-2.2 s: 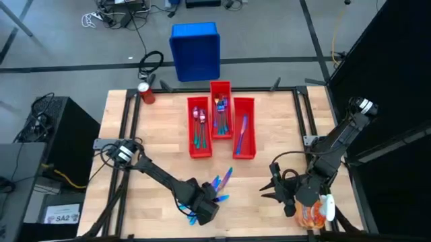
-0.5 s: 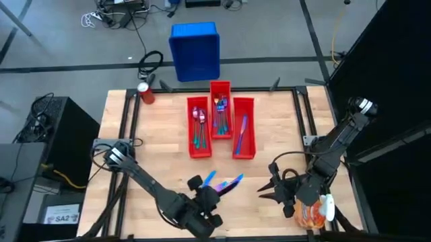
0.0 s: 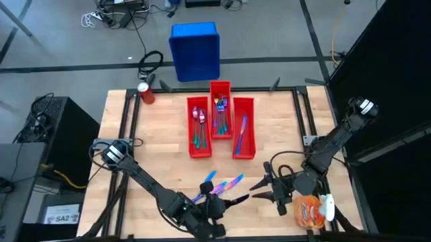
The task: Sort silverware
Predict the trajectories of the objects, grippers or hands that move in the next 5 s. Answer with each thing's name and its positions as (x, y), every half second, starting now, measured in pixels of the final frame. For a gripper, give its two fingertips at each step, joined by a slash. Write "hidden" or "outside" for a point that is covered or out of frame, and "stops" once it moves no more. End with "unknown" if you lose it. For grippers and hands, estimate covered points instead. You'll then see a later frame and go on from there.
iridescent table knife: (223, 206) (225, 198) (239, 190) (243, 190) (247, 190) (248, 181) (244, 160) (241, 139) (240, 123) (244, 116) (247, 115)
left gripper: (227, 202)/(228, 204) (234, 194)/(234, 199) (246, 186)/(246, 191) (249, 186)/(248, 191) (253, 186)/(250, 191) (248, 181)/(247, 187) (230, 169)/(234, 176) (213, 157)/(221, 165) (202, 151)/(215, 156) (196, 147)/(212, 152) (195, 152)/(211, 161)
right gripper: (249, 190)/(251, 196) (246, 189)/(251, 198) (245, 184)/(251, 196) (247, 186)/(250, 195) (249, 188)/(250, 194) (248, 181)/(248, 185) (244, 162)/(244, 165) (241, 142)/(241, 145) (241, 130)/(241, 133) (244, 123)/(245, 126) (245, 121)/(247, 124)

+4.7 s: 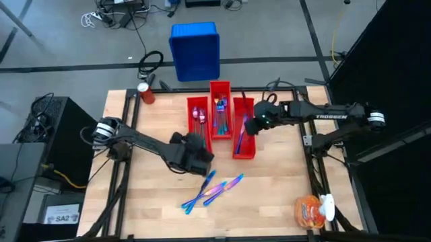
iridescent table knife: (246, 114) (247, 119) (246, 129) (246, 134) stops
iridescent table knife: (201, 192) (201, 192) (201, 192) (201, 192) (201, 192) (201, 192) (201, 192) (202, 194) (206, 193) (218, 188) (228, 184)
left gripper: (193, 145)/(209, 152) (196, 154)/(211, 163) (197, 158)/(212, 168) (198, 169)/(211, 180) (198, 179)/(210, 189) (197, 184)/(209, 193) (199, 188)/(206, 194) (202, 191)/(204, 195) (205, 191)/(207, 194) (218, 186)/(218, 190) (231, 183)/(231, 186)
right gripper: (245, 120)/(246, 123) (245, 122)/(247, 126) (242, 124)/(242, 132) (244, 146)/(243, 155) (246, 164)/(247, 172) (248, 168)/(249, 177) (249, 169)/(249, 177) (249, 171)/(250, 178) (248, 174)/(249, 182) (243, 179)/(245, 188) (233, 177)/(235, 189)

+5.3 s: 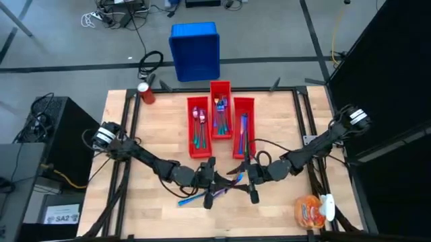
iridescent table knife: (232, 183) (233, 183) (237, 162) (242, 142) (244, 134) stops
iridescent table knife: (224, 190) (224, 190) (224, 190) (224, 190) (224, 190) (224, 190) (224, 190) (224, 190) (224, 190) (222, 188) (206, 196)
left gripper: (235, 182)/(234, 185) (236, 179)/(233, 186) (227, 172)/(228, 179) (219, 164)/(223, 172) (216, 161)/(222, 169) (216, 161)/(222, 169) (216, 166)/(221, 175) (216, 174)/(221, 184) (215, 182)/(221, 193) (215, 190)/(218, 194) (202, 195)/(205, 198)
right gripper: (226, 173)/(229, 186) (230, 180)/(230, 184) (235, 159)/(236, 163) (240, 139)/(241, 141) (242, 131)/(243, 134) (243, 123)/(242, 129) (244, 124)/(241, 133) (247, 137)/(244, 147) (250, 151)/(247, 161) stops

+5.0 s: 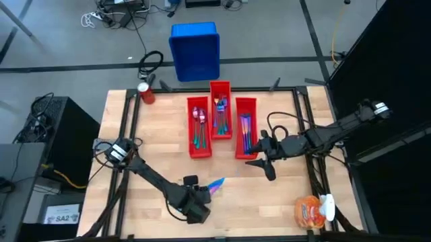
iridescent table knife: (206, 196) (205, 196) (205, 196) (205, 196) (204, 196) (205, 194) (209, 192) (215, 197) (223, 183) (228, 178) (230, 176)
left gripper: (202, 195)/(205, 198) (200, 193)/(206, 201) (199, 191)/(207, 200) (198, 190)/(206, 199) (199, 192)/(205, 198) (201, 193)/(204, 197) (205, 191)/(207, 195) (215, 196)/(215, 199) (229, 181)/(228, 185) (233, 177)/(232, 182) (233, 175)/(233, 180)
right gripper: (247, 151)/(244, 163) (247, 152)/(244, 163) (246, 153)/(246, 167) (246, 153)/(246, 167) (246, 154)/(246, 167) (246, 154)/(247, 167) (247, 157)/(247, 170) (246, 163)/(249, 177) (235, 168)/(240, 183) (232, 165)/(235, 178) (233, 169)/(234, 173)

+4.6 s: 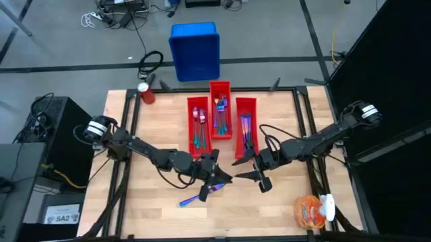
iridescent table knife: (228, 177) (230, 175) (238, 157) (240, 162) (240, 173) (240, 177) stops
left gripper: (233, 177)/(232, 182) (233, 175)/(233, 179) (220, 162)/(223, 170) (215, 157)/(218, 167) (214, 158)/(217, 168) stops
right gripper: (232, 165)/(234, 176) (233, 170)/(234, 173) (240, 145)/(241, 147) (242, 128)/(243, 131) (243, 136)/(244, 138) (245, 154)/(247, 156) (248, 161)/(248, 165) (250, 165)/(249, 172) (251, 169)/(249, 178) (246, 172)/(242, 180) (240, 174)/(236, 182)

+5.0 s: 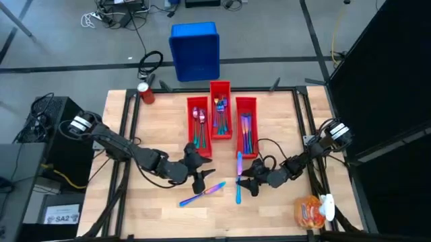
iridescent table knife: (239, 177) (241, 177) (243, 176) (248, 160) (253, 133) (246, 124) (243, 120) (241, 124) (240, 127) stops
left gripper: (212, 160)/(215, 170) (212, 160)/(215, 170) (212, 161)/(215, 171) (212, 161)/(215, 171) (212, 161)/(215, 171) (212, 161)/(216, 171) (212, 161)/(216, 171) (209, 166)/(212, 176) (203, 175)/(207, 186) (197, 185)/(201, 197) (185, 194)/(190, 204)
right gripper: (240, 174)/(236, 182) (240, 173)/(238, 179) (241, 173)/(241, 176) (246, 157)/(247, 159) (251, 129)/(252, 132) (247, 117)/(246, 121) (248, 104)/(242, 112) (244, 113)/(238, 123) (241, 141)/(238, 153) (238, 169)/(238, 183) (225, 184)/(224, 197)

